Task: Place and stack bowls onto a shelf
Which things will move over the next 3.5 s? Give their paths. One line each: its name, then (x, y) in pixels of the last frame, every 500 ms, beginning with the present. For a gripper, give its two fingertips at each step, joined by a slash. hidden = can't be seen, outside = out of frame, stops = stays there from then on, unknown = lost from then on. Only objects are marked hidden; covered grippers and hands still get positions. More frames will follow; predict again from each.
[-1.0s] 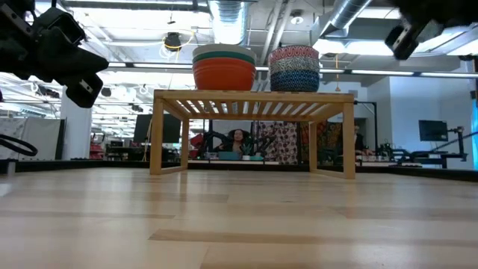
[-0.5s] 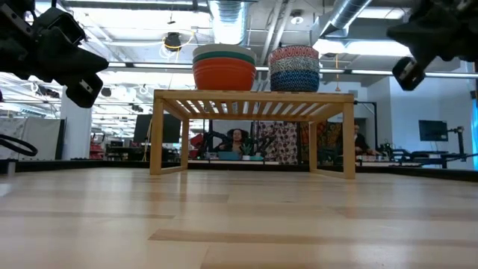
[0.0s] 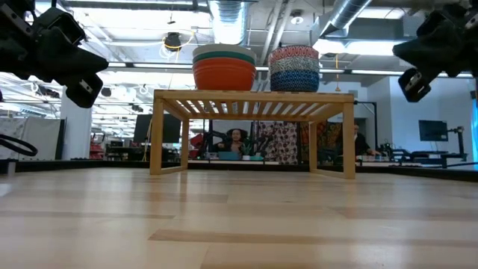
robot's right gripper: (392, 48)/(392, 48) (386, 61)/(386, 61) (387, 66)/(385, 68) stops

